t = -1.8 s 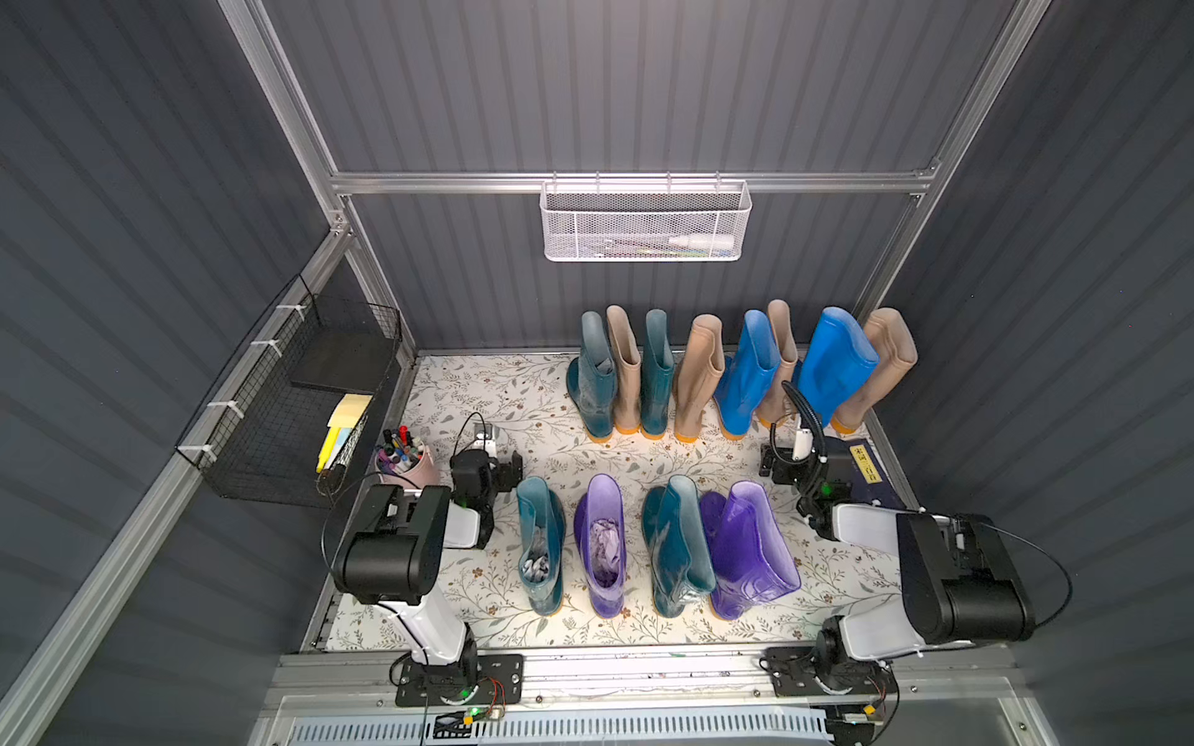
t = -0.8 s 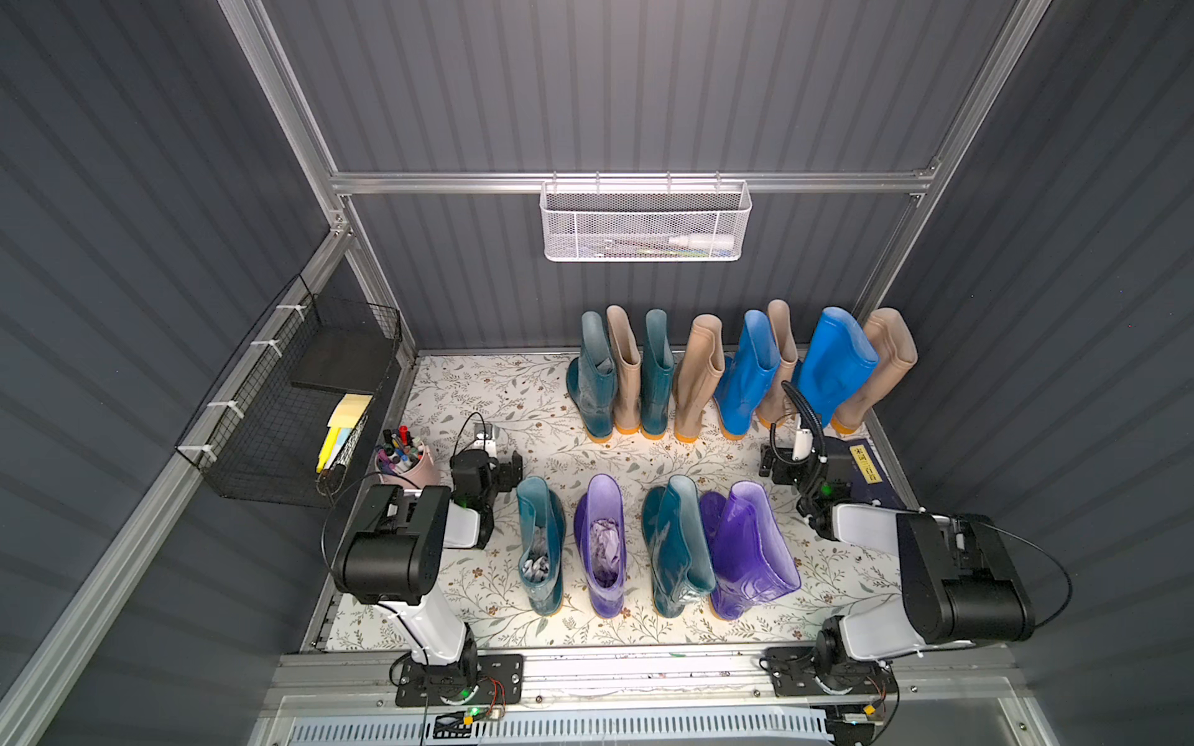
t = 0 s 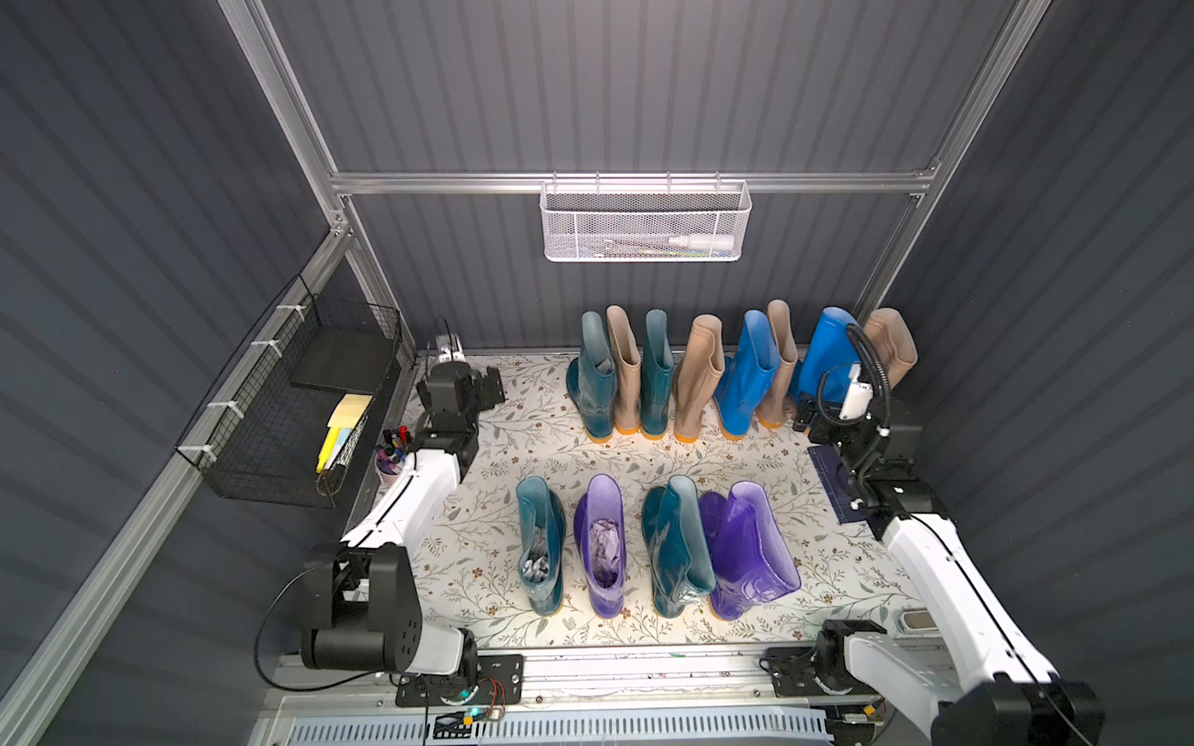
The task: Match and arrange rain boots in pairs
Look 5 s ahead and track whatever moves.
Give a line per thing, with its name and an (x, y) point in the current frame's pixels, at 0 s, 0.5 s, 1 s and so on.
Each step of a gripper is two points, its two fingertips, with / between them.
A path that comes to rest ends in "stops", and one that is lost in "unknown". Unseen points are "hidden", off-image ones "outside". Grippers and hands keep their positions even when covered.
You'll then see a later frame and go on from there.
tall teal rain boot: (593, 380) (593, 380) (593, 380) (593, 380) (593, 380) (593, 380) (589, 379) (539, 370) (483, 360) (467, 369) (459, 372)
robot's left gripper: (441, 380)/(490, 372) (495, 316)/(548, 308) (556, 337)/(605, 330) (561, 347)/(605, 341) (567, 348)/(611, 342) (581, 354)/(607, 351) (589, 349)/(590, 349) (529, 332)/(531, 332) (469, 322)/(470, 322) (451, 330)/(452, 331) (442, 335)/(444, 335)
robot's right gripper: (802, 395)/(852, 402) (815, 354)/(869, 357) (785, 385)/(830, 390) (781, 396)/(825, 401) (780, 397)/(824, 403) (780, 397)/(824, 403) (779, 399)/(823, 405) (776, 401)/(819, 407) (773, 401)/(814, 407) stops

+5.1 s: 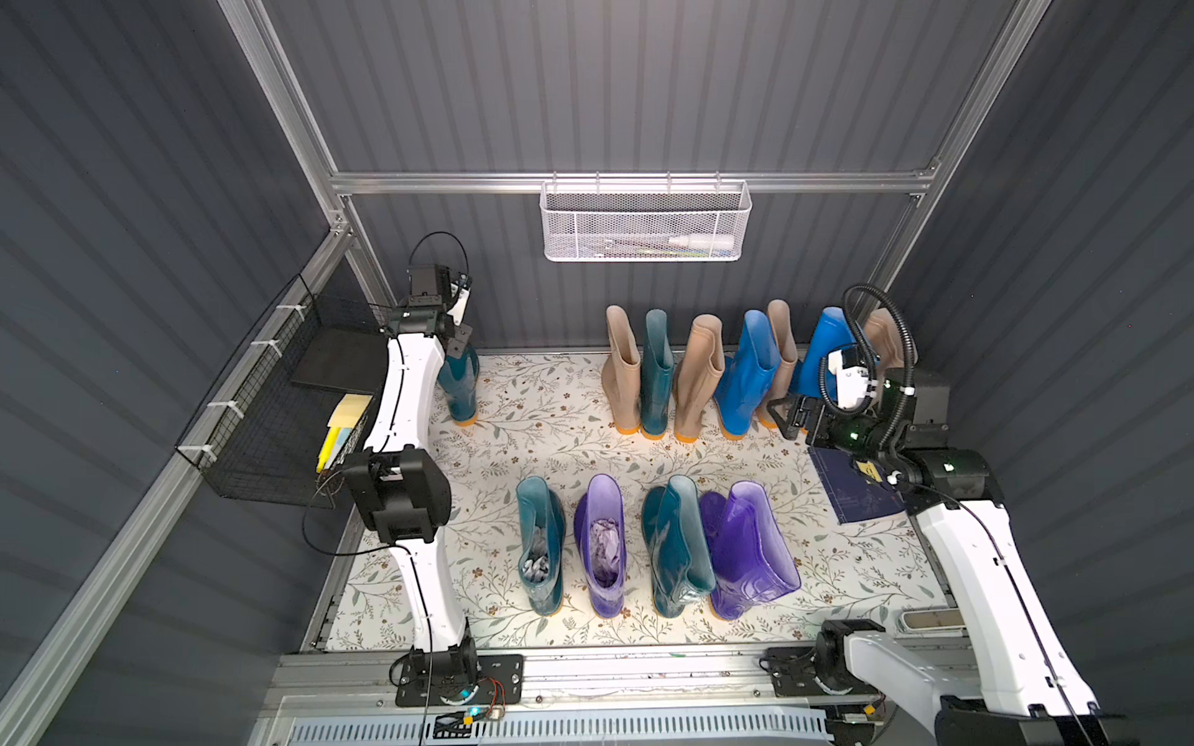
robot's left gripper: (438, 334)/(440, 335) (429, 345)/(430, 345) (423, 337)/(437, 343) (428, 335)/(430, 335) (422, 326)/(430, 328) (401, 298)/(423, 305) (467, 286)/(500, 292) (541, 328)/(570, 330) (557, 358)/(584, 359) (561, 367)/(588, 367) (557, 371)/(585, 371)
robot's right gripper: (770, 405)/(811, 411) (771, 405)/(812, 411) (771, 406)/(811, 412) (769, 409)/(809, 415) (768, 410)/(808, 415) (765, 407)/(805, 411) (742, 389)/(783, 390) (691, 351)/(723, 349) (653, 334)/(685, 332) (645, 345)/(670, 343) (654, 345)/(656, 345)

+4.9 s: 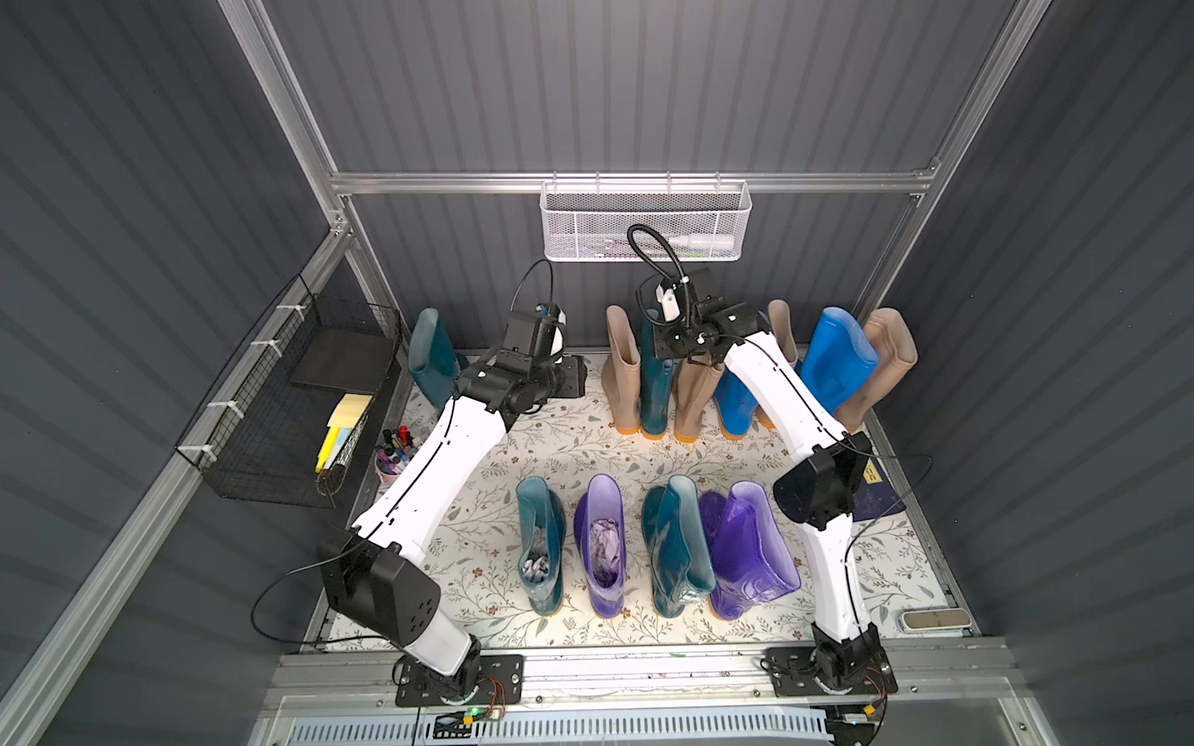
tall teal rain boot: (657, 375) (660, 371) (685, 313) (639, 317) (598, 333) (575, 386) (574, 414) (570, 414) stops
robot's left gripper: (558, 372)/(586, 372) (553, 369)/(582, 370) (551, 370)/(580, 371) (537, 370)/(568, 370) (507, 380)/(540, 379) (488, 381)/(522, 379) (499, 394)/(531, 392) (504, 395)/(539, 392) (511, 388)/(549, 382) (534, 377)/(570, 370) (555, 374)/(556, 374)
robot's right gripper: (654, 345)/(655, 345) (664, 336)/(666, 335) (695, 278)/(696, 278) (658, 281)/(659, 281) (601, 287)/(602, 287) (568, 350)/(569, 349) (570, 385)/(572, 385) (560, 379)/(565, 378) (561, 359)/(584, 353) (633, 363)/(659, 360) (663, 375)/(688, 375)

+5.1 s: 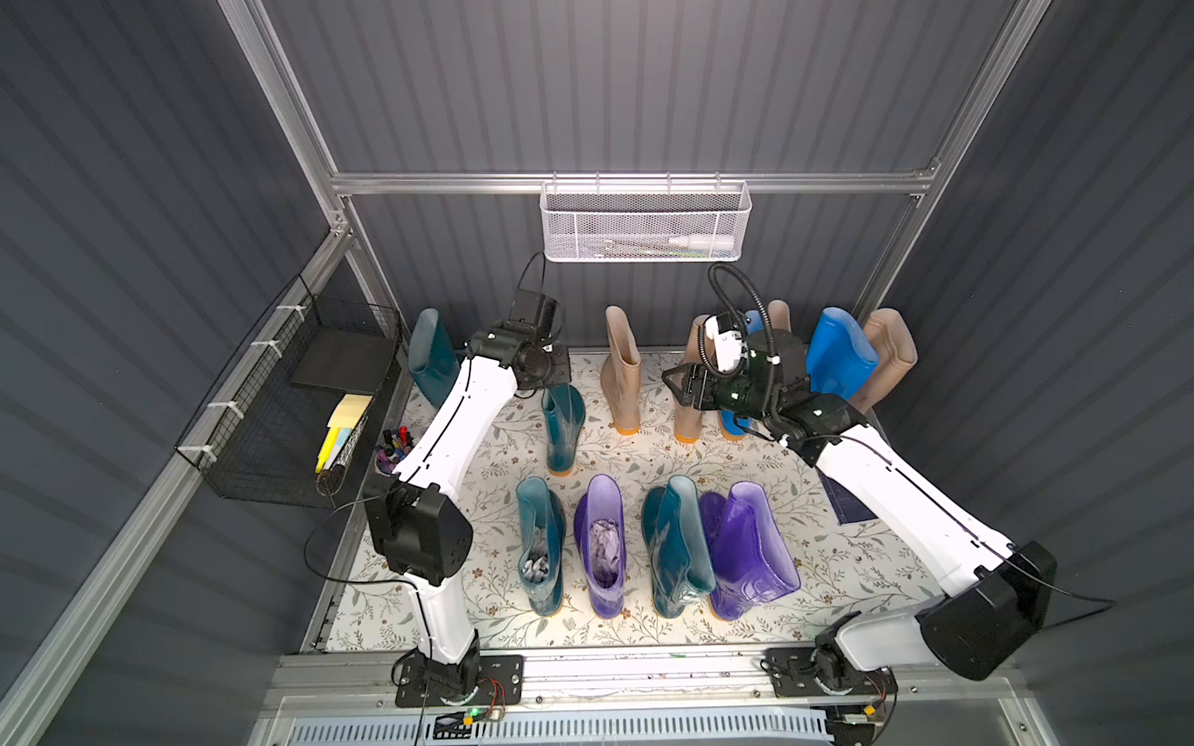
tall teal rain boot: (563, 410) (549, 388) (524, 385) (500, 383) (476, 380) stops
robot's left gripper: (554, 373)/(555, 373) (531, 348)/(533, 348) (494, 344)/(495, 344) (466, 342)/(467, 342) (460, 339)/(461, 339) (462, 334)/(466, 333) (452, 328)/(476, 324) (440, 295)/(474, 287) (521, 295)/(557, 289) (599, 320)/(635, 316) (609, 333)/(647, 330)
robot's right gripper: (665, 375)/(690, 375) (674, 377)/(699, 377) (675, 378)/(699, 378) (674, 382)/(697, 383) (673, 382)/(697, 383) (674, 382)/(697, 383) (673, 382)/(697, 383) (674, 386)/(698, 388) (688, 391)/(714, 391) (698, 405)/(725, 405) (704, 408)/(731, 408)

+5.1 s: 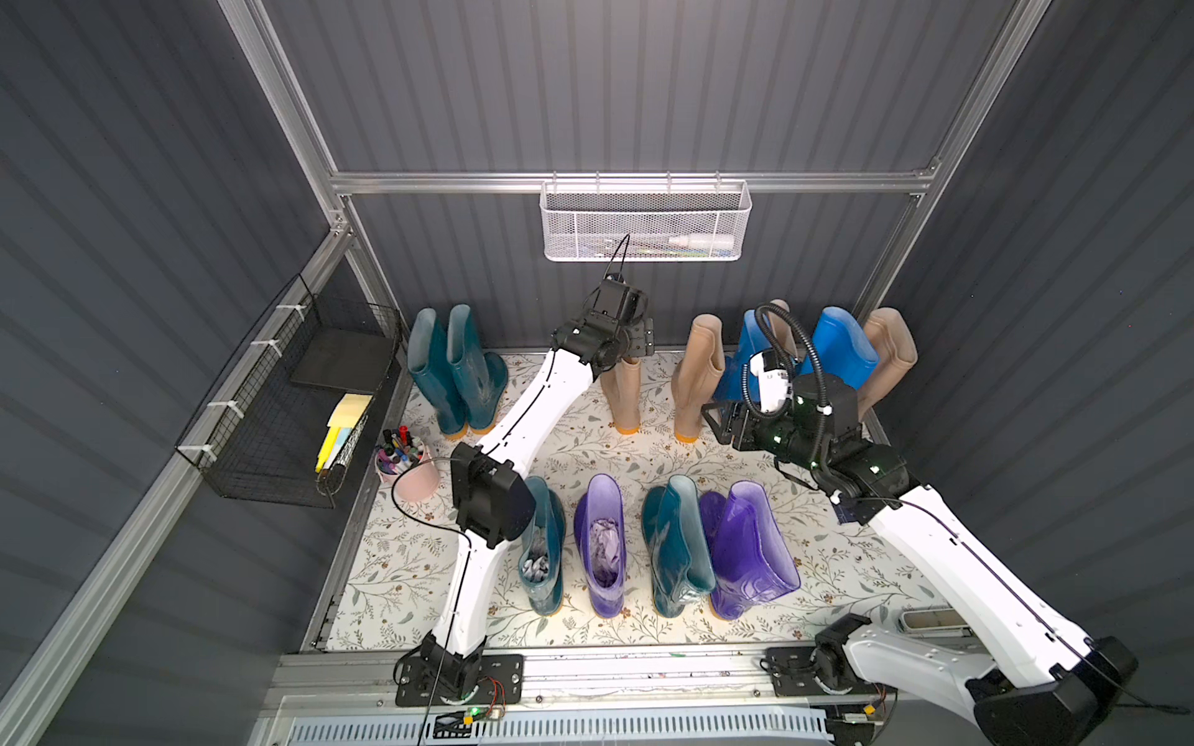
beige rain boot: (621, 373) (621, 373) (615, 372) (593, 370) (549, 371) (525, 374) (515, 375) stops
robot's left gripper: (610, 336)/(647, 334) (628, 338)/(631, 338) (620, 336)/(622, 336) (578, 324)/(580, 324) (538, 326)/(540, 326) (507, 331)/(508, 331) (491, 333)/(493, 333) (491, 335)/(494, 335) (486, 328)/(505, 325) (486, 316)/(512, 313) (532, 307)/(561, 306)
robot's right gripper: (704, 408)/(731, 409) (703, 409)/(730, 410) (694, 411)/(720, 412) (687, 406)/(712, 407) (681, 400)/(706, 402) (678, 402)/(702, 404) (676, 403)/(701, 405) (676, 403)/(701, 405) (679, 402)/(706, 403) (701, 365)/(731, 364) (711, 359)/(738, 360)

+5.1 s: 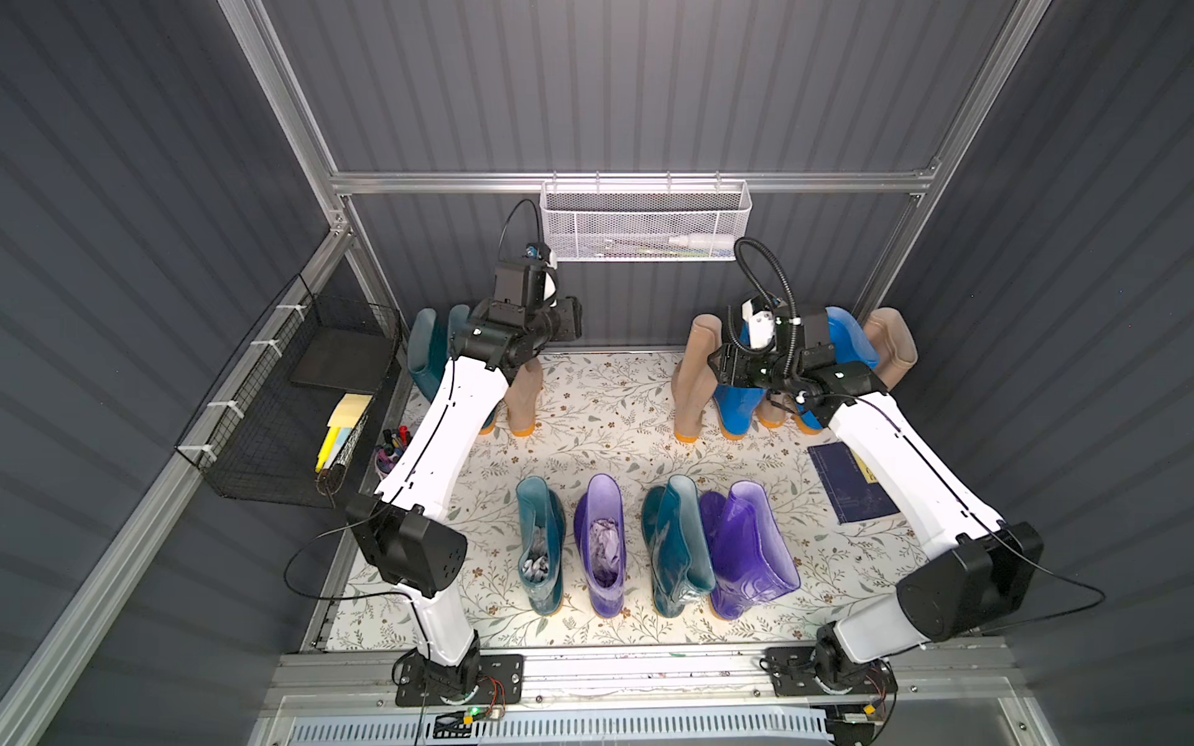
beige rain boot: (698, 379) (697, 378) (692, 377) (674, 380) (606, 379) (591, 384) stops
robot's left gripper: (547, 309)/(576, 309) (579, 344)/(605, 345) (562, 361)/(589, 361) (551, 362)/(579, 363) (531, 365)/(563, 366) (527, 368)/(563, 369) (542, 358)/(580, 359) (567, 348)/(610, 347) (577, 359)/(620, 358) (595, 351)/(608, 351) (581, 343)/(582, 343)
robot's right gripper: (709, 360)/(735, 361) (697, 349)/(716, 350) (702, 345)/(706, 345) (677, 340)/(678, 340) (620, 342)/(622, 342) (592, 343)/(600, 342) (612, 328)/(630, 326) (692, 359)/(715, 361) (713, 376)/(736, 379) (723, 385)/(745, 388) (728, 385)/(751, 388)

